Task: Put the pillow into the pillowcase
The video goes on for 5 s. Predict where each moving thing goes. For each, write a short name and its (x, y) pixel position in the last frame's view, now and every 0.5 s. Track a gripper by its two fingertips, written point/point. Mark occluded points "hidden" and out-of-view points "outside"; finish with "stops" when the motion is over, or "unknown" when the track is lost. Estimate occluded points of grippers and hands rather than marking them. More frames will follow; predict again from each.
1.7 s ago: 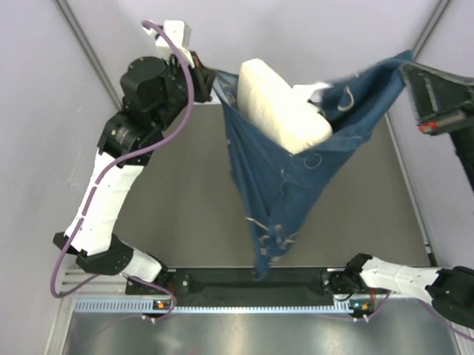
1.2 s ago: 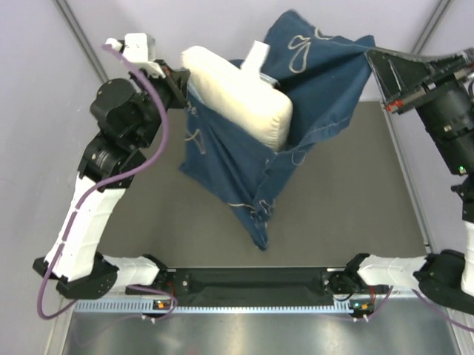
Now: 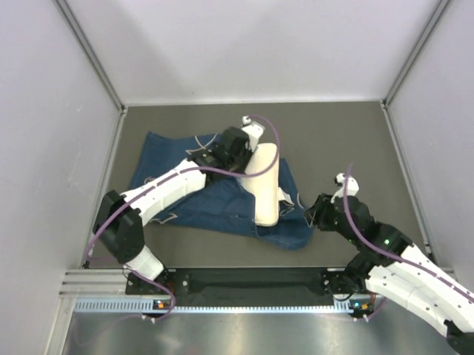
cream pillow: (218, 185) (217, 185) (216, 184) (216, 184) (216, 184) (221, 184) (227, 185) (231, 185) (231, 185) (213, 181) (194, 178)
blue embroidered pillowcase: (216, 189) (217, 190) (218, 190) (218, 190) (218, 190) (225, 190) (234, 190) (240, 189) (240, 189) (224, 188) (208, 185)
robot's left gripper: (243, 160)/(247, 163) (247, 146)/(272, 161) (252, 170)/(275, 184) (216, 183)/(244, 192) (203, 189)/(231, 195) (211, 192)/(238, 199) (253, 180)/(278, 191) (267, 176)/(292, 188) (271, 184)/(291, 198) (260, 188)/(269, 195) (216, 186)/(227, 189)
robot's right gripper: (304, 212)/(315, 212) (304, 191)/(322, 193) (295, 181)/(308, 186) (284, 178)/(296, 181) (280, 178)/(283, 179) (320, 167)/(320, 167) (328, 170)/(341, 179) (318, 167)/(332, 173) (317, 184)/(331, 192) (307, 197)/(315, 201) (301, 191)/(312, 197)

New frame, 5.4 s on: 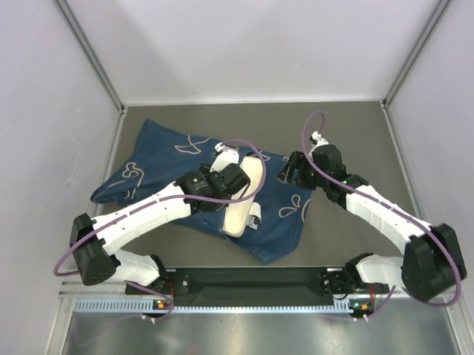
cream pillow: (193, 182) (193, 182) (189, 180) (183, 175) (182, 172) (184, 171) (184, 169) (179, 168) (179, 167) (180, 160) (182, 156)
robot's left gripper: (203, 188)/(220, 194) (214, 203)/(238, 211) (213, 213)/(237, 221) (211, 210)/(239, 220) (220, 199)/(246, 207) (217, 194)/(229, 197) (207, 186)/(207, 186) (201, 186)/(201, 186) (199, 183)/(199, 183) (196, 167)/(196, 168) (187, 158)/(188, 158)
robot's right gripper: (277, 177)/(292, 180) (250, 184)/(267, 188) (240, 191)/(243, 192) (228, 178)/(228, 178) (229, 179)/(229, 179) (231, 176)/(231, 176) (244, 162)/(255, 166) (247, 183)/(257, 181) (229, 178)/(244, 176) (202, 165)/(220, 167) (194, 150)/(209, 154)

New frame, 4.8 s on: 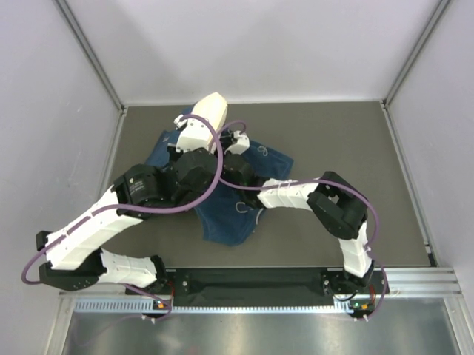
cream pillow: (181, 155) (183, 157) (191, 165) (193, 165) (203, 162) (214, 160) (218, 157) (218, 158) (223, 159) (229, 161) (232, 160)
blue embroidered pillowcase: (207, 180) (205, 181) (205, 189) (204, 187) (210, 180) (218, 176) (222, 174) (223, 175) (226, 175) (232, 174) (238, 171)
robot's left gripper: (190, 158)/(191, 158) (185, 162)/(186, 162) (204, 167)/(205, 167) (213, 174)/(214, 174) (223, 192)/(224, 192) (237, 202)/(237, 202) (235, 188)/(244, 192) (247, 158)/(257, 162) (261, 166)/(266, 168) (270, 172)/(273, 174) (276, 172)/(279, 173)
robot's right gripper: (194, 154)/(212, 158) (221, 157)/(221, 157) (234, 171)/(234, 171) (256, 178)/(256, 178) (267, 182)/(267, 182) (273, 181)/(273, 181) (272, 167)/(272, 167) (272, 171)/(272, 171) (277, 172)/(277, 172) (282, 162)/(282, 162) (281, 161)/(281, 161)

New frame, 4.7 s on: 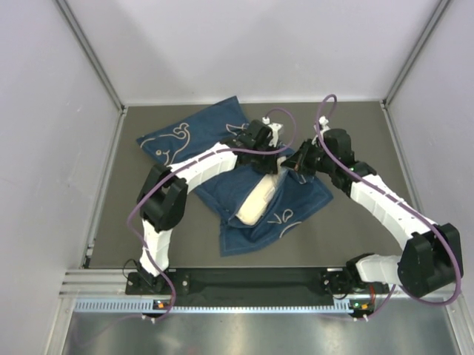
robot's left gripper: (272, 171)/(275, 172) (277, 166)/(280, 166) (269, 174)/(272, 175) (255, 162)/(261, 163) (232, 178)/(238, 179) (236, 186)/(241, 187) (247, 199)/(251, 201) (244, 206)/(249, 207) (244, 206)/(249, 207) (247, 209)/(251, 210) (260, 204)/(262, 205)
robot's right gripper: (281, 164)/(281, 164) (280, 150)/(280, 150) (297, 168)/(297, 168) (295, 173)/(308, 177) (279, 182)/(296, 187) (275, 174)/(291, 181) (284, 193)/(289, 194) (275, 199)/(286, 202) (278, 199)/(281, 200) (261, 203)/(261, 203) (273, 190)/(273, 190)

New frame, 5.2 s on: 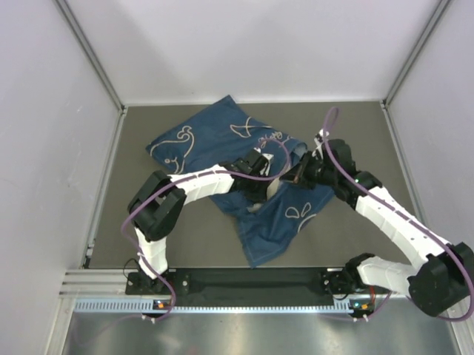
blue embroidered pillowcase: (242, 176) (242, 180) (242, 186) (240, 195) (240, 197) (240, 197) (240, 193) (240, 187) (239, 188) (238, 192) (238, 192)
robot's left gripper: (263, 202)/(265, 203) (260, 197)/(264, 198) (242, 180)/(250, 182) (209, 176)/(220, 179) (208, 177)/(223, 180) (200, 221)/(218, 221) (209, 231)/(218, 230) (207, 201)/(207, 201) (205, 219)/(205, 219) (182, 213)/(205, 206) (165, 193)/(190, 192)
robot's right gripper: (280, 178)/(280, 178) (288, 161)/(291, 163) (300, 156)/(316, 163) (286, 182)/(304, 185) (287, 180)/(306, 181) (293, 178)/(300, 178) (292, 174)/(297, 175) (301, 164)/(301, 164) (315, 170)/(316, 171) (321, 152)/(343, 161) (341, 154)/(367, 158)

